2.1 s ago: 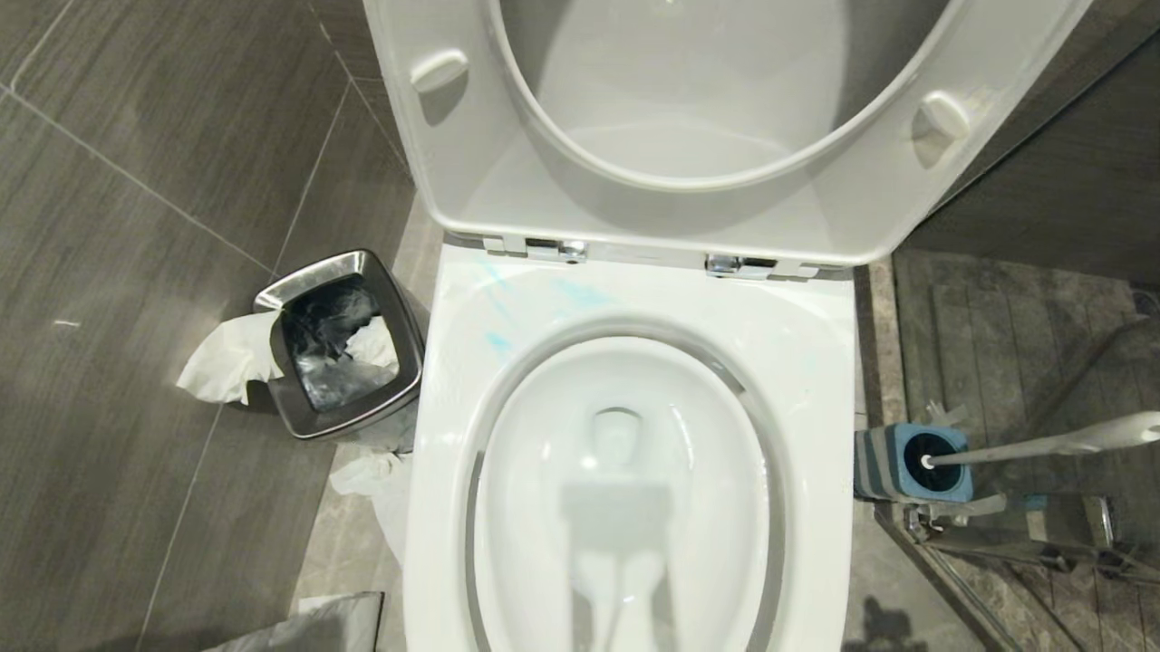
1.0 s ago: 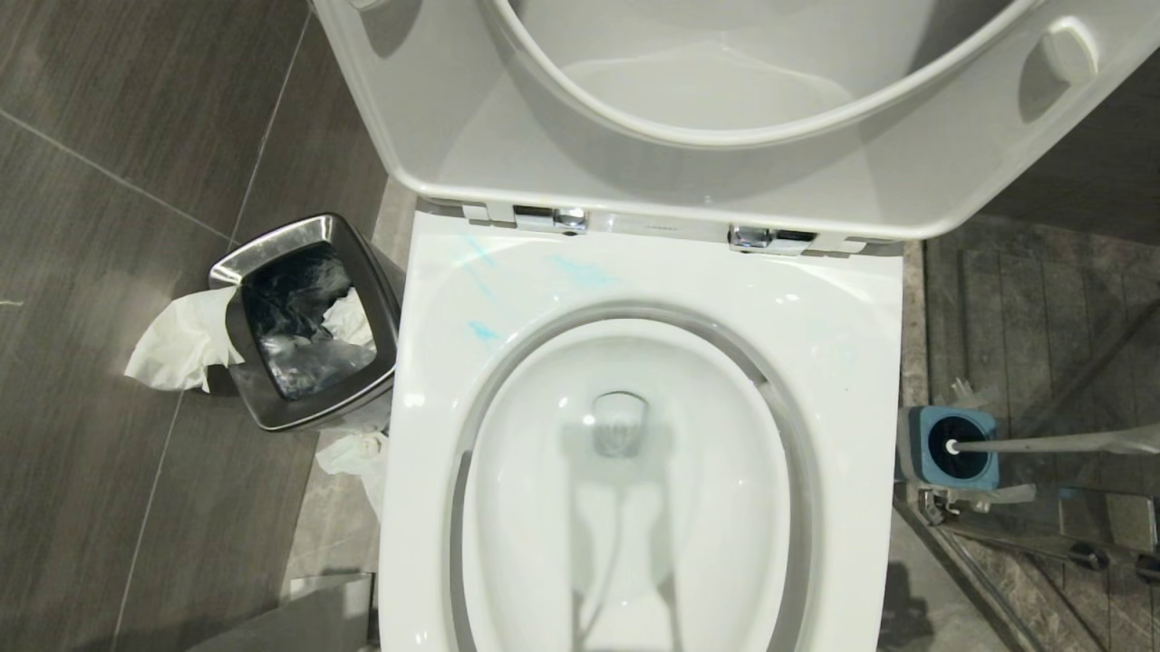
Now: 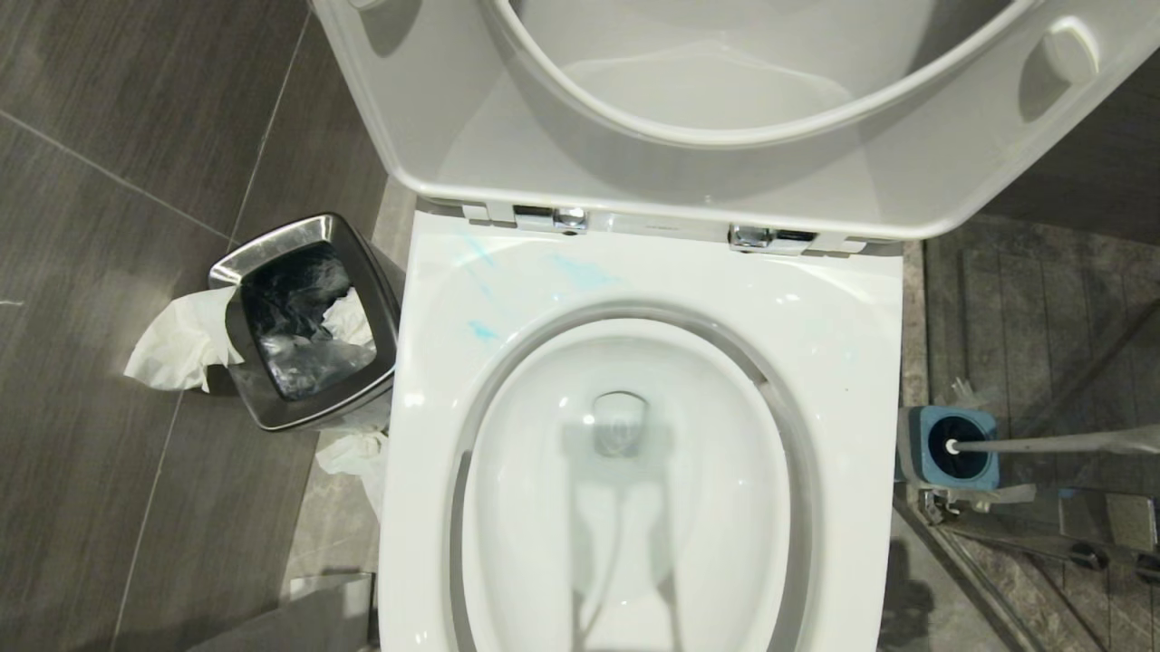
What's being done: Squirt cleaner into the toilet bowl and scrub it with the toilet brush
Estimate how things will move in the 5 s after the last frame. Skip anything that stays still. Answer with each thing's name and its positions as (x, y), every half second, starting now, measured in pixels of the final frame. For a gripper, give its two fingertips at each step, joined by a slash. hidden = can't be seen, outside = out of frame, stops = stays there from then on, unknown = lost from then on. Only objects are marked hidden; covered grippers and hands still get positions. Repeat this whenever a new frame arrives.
robot's right gripper: outside (1125, 610)/(1127, 610) (917, 457)/(919, 457) (874, 370)/(875, 370) (861, 404)/(862, 404) (848, 401)/(849, 401) (833, 391)/(834, 391) (820, 384)/(833, 383) (795, 363)/(841, 356) (788, 361)/(847, 352) (786, 333)/(850, 324)

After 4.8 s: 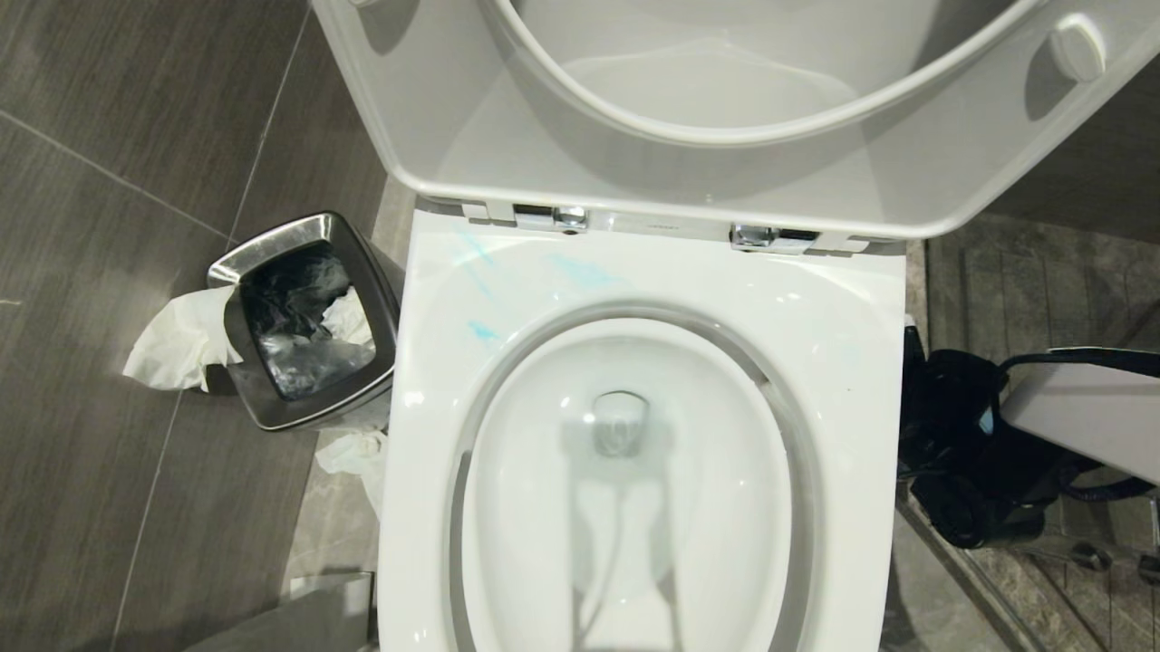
robot's right gripper: (788, 350)/(851, 341) (778, 324)/(842, 315) (763, 304)/(826, 295) (752, 290)/(815, 279) (750, 280)/(815, 268) (751, 272)/(816, 259) (746, 267)/(812, 252) (746, 267)/(811, 252) (761, 263)/(797, 255) (767, 259)/(799, 252) (802, 221)/(837, 214)

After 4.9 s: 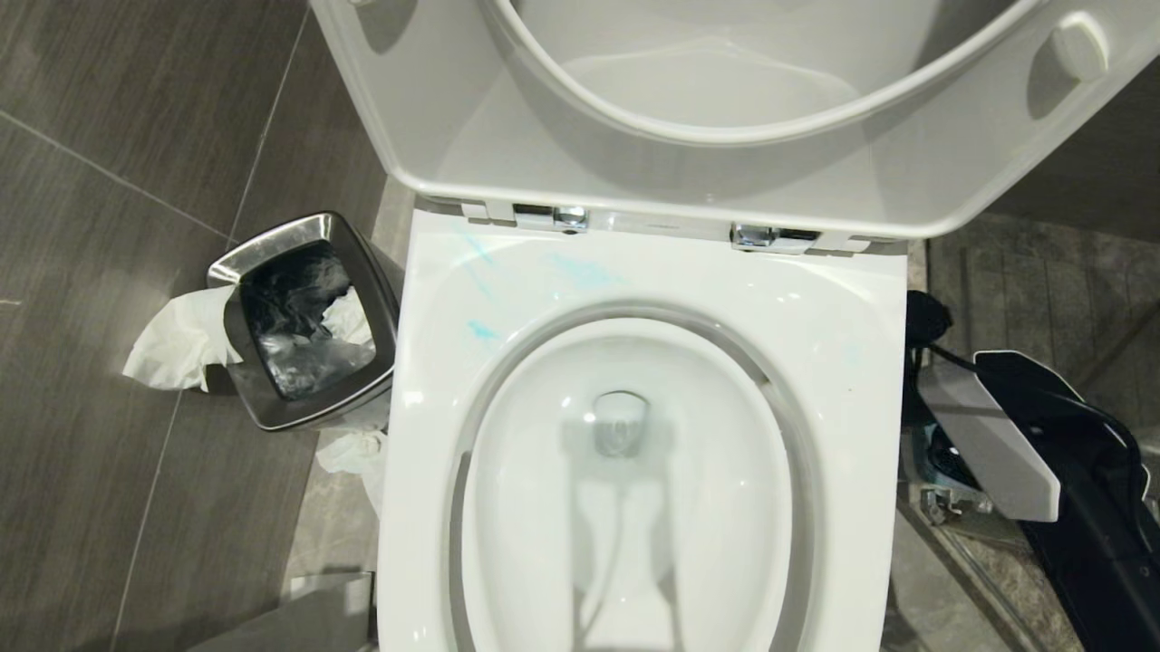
white cleaner bottle with orange cap: hidden hidden hidden (1091, 160) (1140, 255) (1146, 311) (1144, 316) (1142, 325) (1142, 335) (1140, 344) (1136, 346)
robot's right gripper: (796, 226)/(830, 219) (856, 175)/(896, 168) (977, 88)/(1031, 81) (1135, 38)/outside outside outside outside outside outside outside outside

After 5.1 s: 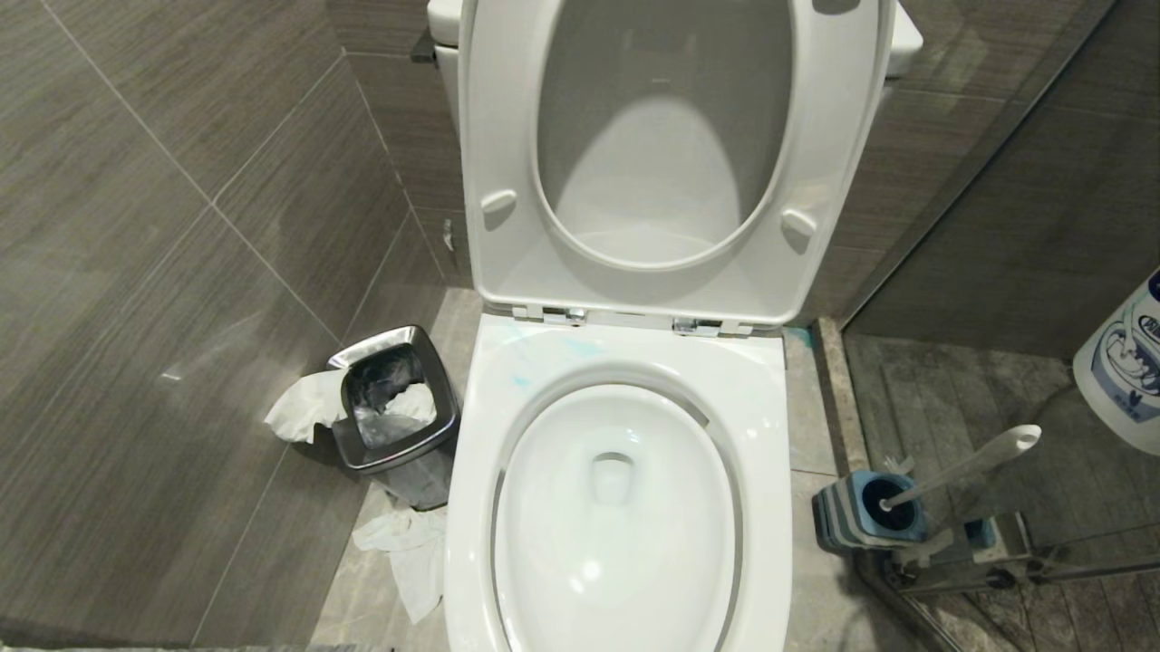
white cleaner bottle with orange cap: (1135, 344) (1100, 322) (957, 259) (875, 293) (846, 307) (825, 316) (797, 330) (769, 345) (760, 347) (769, 340) (776, 330)
robot's right gripper: outside (1121, 251)/outside (914, 248)/(984, 234) (830, 289)/(890, 272) (810, 301)/(867, 284) (789, 306)/(844, 289) (756, 310)/(806, 290) (729, 339)/(768, 309) (730, 352)/(756, 314) (734, 358)/(747, 316) (749, 342)/(749, 299)

